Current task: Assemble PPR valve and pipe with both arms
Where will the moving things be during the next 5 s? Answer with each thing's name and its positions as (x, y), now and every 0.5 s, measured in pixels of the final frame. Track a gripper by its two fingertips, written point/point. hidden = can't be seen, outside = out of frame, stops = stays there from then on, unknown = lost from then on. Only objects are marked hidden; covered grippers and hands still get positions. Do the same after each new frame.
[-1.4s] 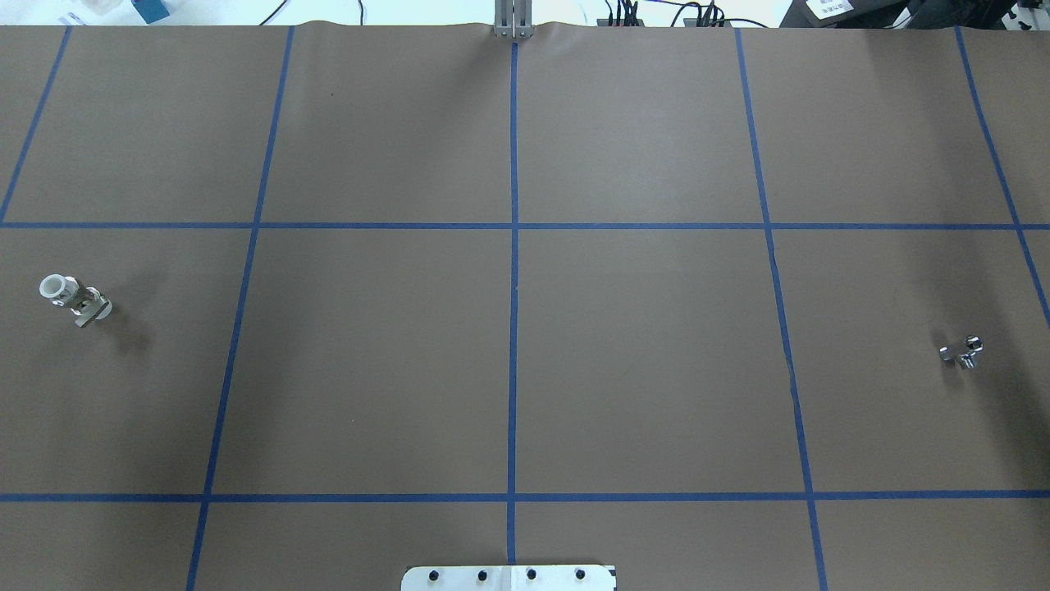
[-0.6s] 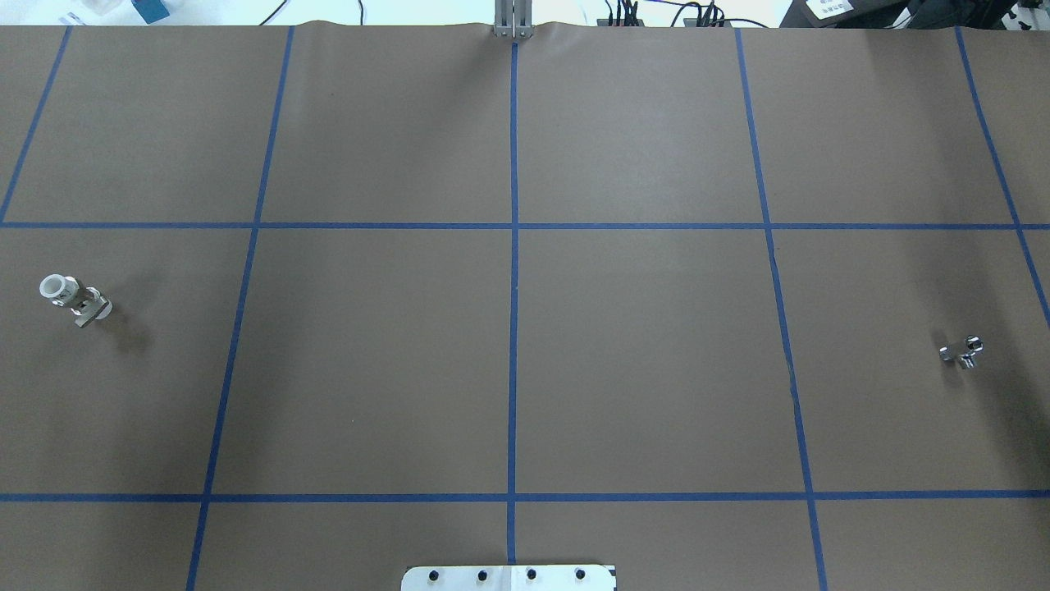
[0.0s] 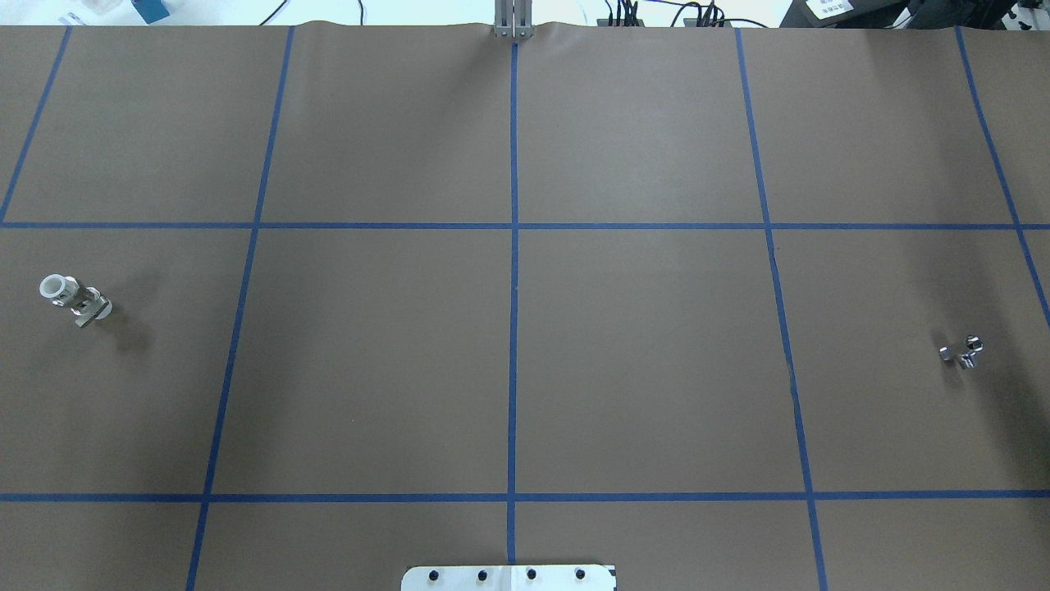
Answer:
white PPR valve: (75, 299) (75, 299) (75, 299) (75, 299) (75, 299) (75, 299) (75, 299) (80, 301) (112, 286) (240, 256) (387, 249)
robot's left gripper: outside outside outside/(50, 243) (11, 255)/(78, 257) (8, 273)/(74, 276) (17, 285)/(78, 289) (29, 284)/(81, 288) (50, 284)/(75, 286) (79, 275)/(103, 276) (213, 225)/(239, 222) (369, 244)/(395, 239)

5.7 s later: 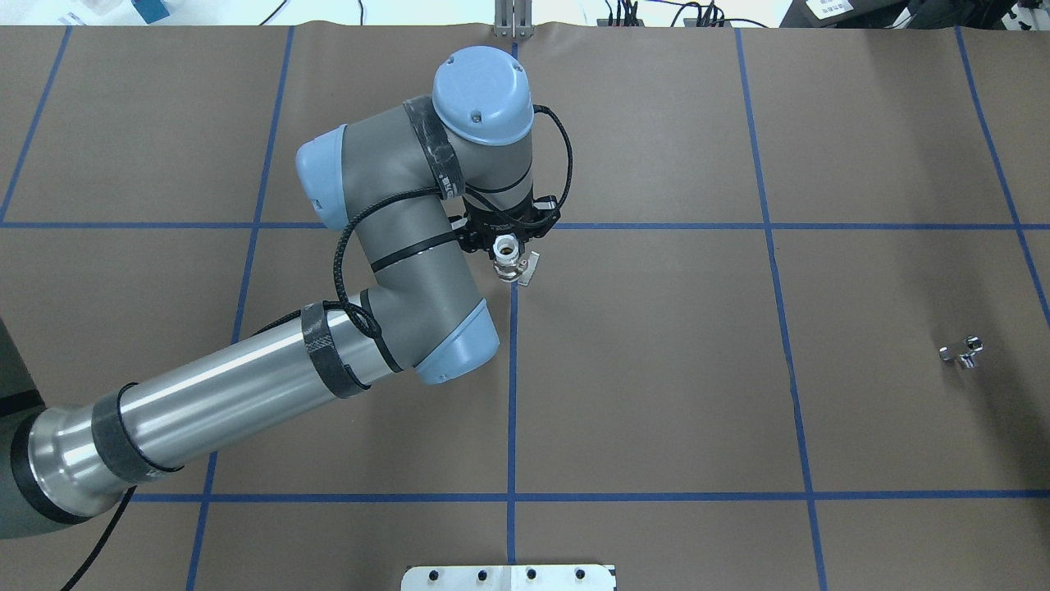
white PPR valve: (512, 259) (513, 277) (514, 281) stops
robot's left gripper: (490, 248)/(515, 243) (494, 266)/(518, 261) (494, 269)/(519, 265) (495, 272)/(519, 267) (495, 272)/(519, 268) (488, 276)/(529, 269) (473, 269)/(533, 258) (359, 263)/(429, 254) (207, 253)/(279, 257) (155, 253)/(227, 261) (154, 254)/(227, 261)
robot's right gripper: outside outside outside outside outside outside outside (1010, 245)/outside (925, 286)/(984, 289) (931, 333)/(986, 332) (945, 346)/(997, 342)

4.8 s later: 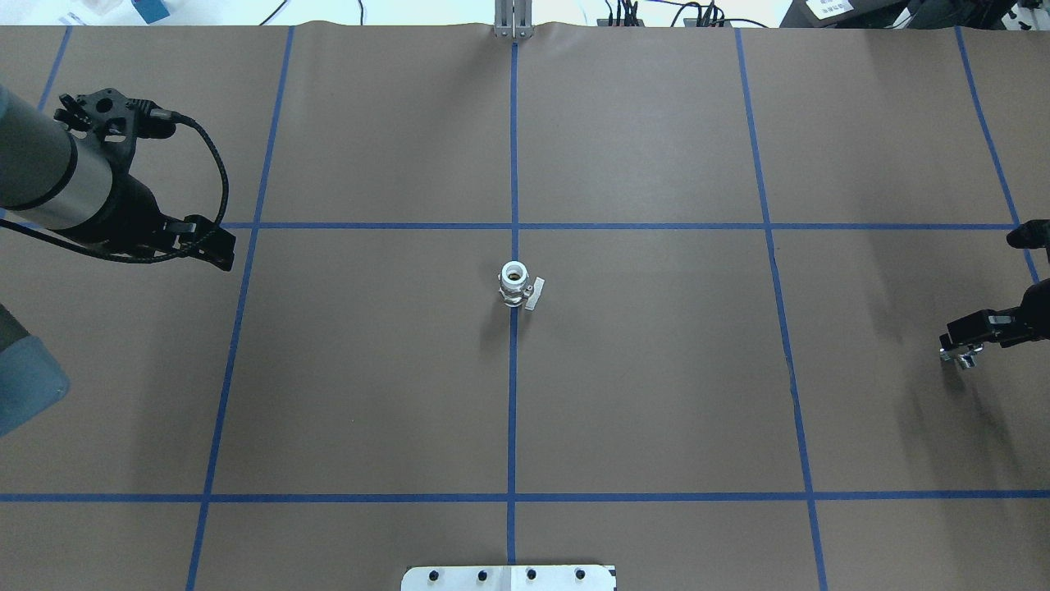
small chrome pipe fitting: (961, 351) (961, 351) (961, 351) (958, 349) (933, 331) (857, 265) (745, 225) (621, 214) (526, 213) (516, 236) (518, 245)
robot's right gripper: (942, 343)/(996, 340) (948, 346)/(994, 343) (951, 347)/(987, 344) (957, 346)/(974, 345) (938, 334)/(954, 333) (859, 259)/(876, 259) (722, 202)/(741, 205) (581, 193)/(600, 198) (512, 208)/(532, 213) (500, 235)/(520, 239) (504, 242)/(523, 245)

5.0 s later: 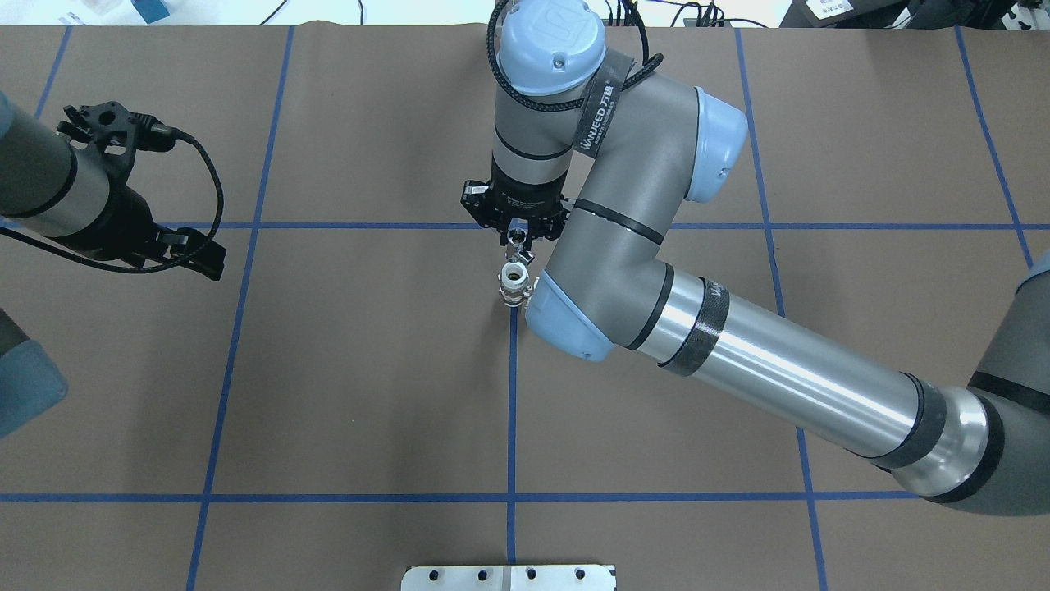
small chrome pipe fitting: (518, 245) (516, 252) (514, 259) (514, 260) (515, 262) stops
robot's right gripper: (504, 241)/(523, 245) (501, 249)/(520, 252) (498, 255)/(518, 258) (500, 256)/(519, 259) (500, 257)/(520, 259) (500, 260)/(519, 263) (502, 261)/(521, 263) (504, 262)/(523, 264) (503, 263)/(523, 265) (492, 264)/(532, 268) (486, 260)/(537, 265)

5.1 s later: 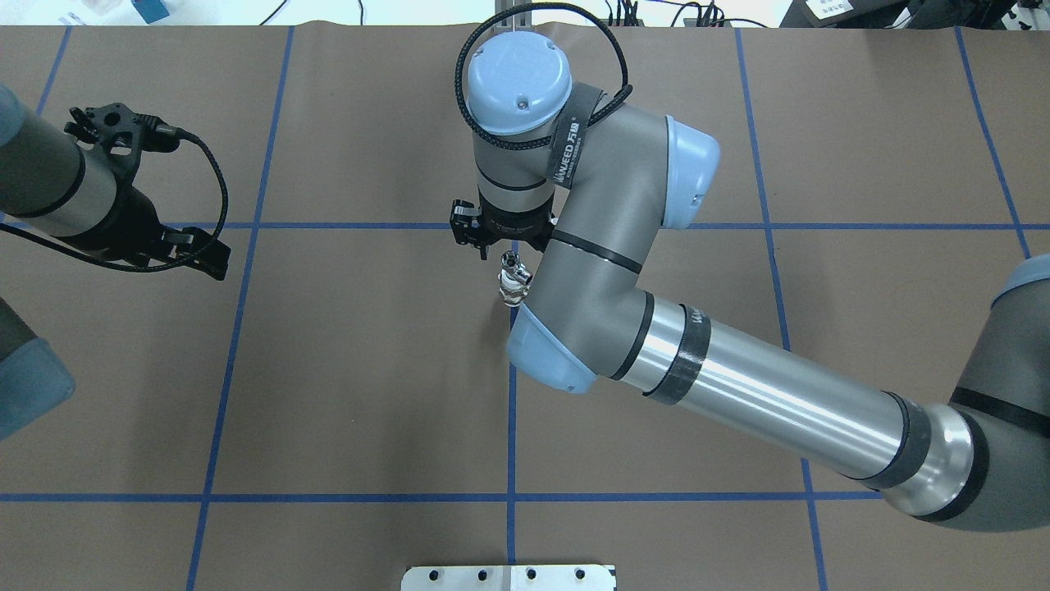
robot's left gripper: (149, 260)/(220, 270) (144, 260)/(216, 271) (105, 239)/(177, 253) outside/(29, 242) outside outside outside outside outside outside outside
robot's right gripper: (487, 255)/(541, 261) (561, 242)/(633, 250) (687, 213)/(757, 212) (849, 191)/(916, 183) (1033, 209)/outside outside outside outside outside outside outside

